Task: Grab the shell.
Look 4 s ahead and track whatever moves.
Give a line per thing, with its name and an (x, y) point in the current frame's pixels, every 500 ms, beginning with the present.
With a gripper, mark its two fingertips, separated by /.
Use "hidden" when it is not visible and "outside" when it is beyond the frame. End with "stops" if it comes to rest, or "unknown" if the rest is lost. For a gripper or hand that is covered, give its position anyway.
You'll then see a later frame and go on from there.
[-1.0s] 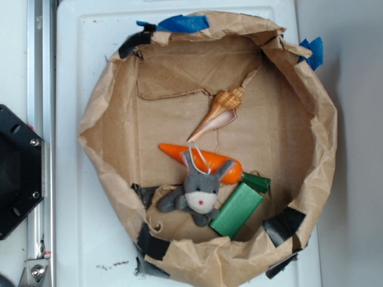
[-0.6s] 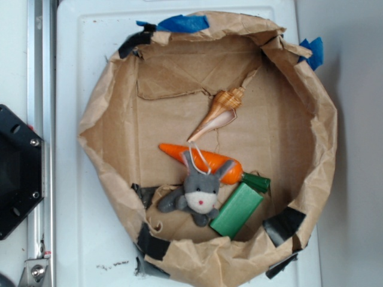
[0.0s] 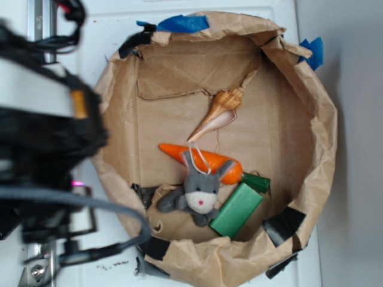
brown spiral seashell: (220, 112) (220, 112) (220, 112) (220, 112) (221, 110) (220, 105) (209, 106) (207, 106) (205, 106)
robot's right gripper: (76, 112)/(90, 197) (165, 95)/(186, 166) (199, 82)/(221, 143) (222, 76)/(243, 128) (220, 85)/(240, 132) (225, 82)/(249, 127) (220, 91)/(237, 124) (220, 91)/(236, 124) (209, 96)/(224, 134)

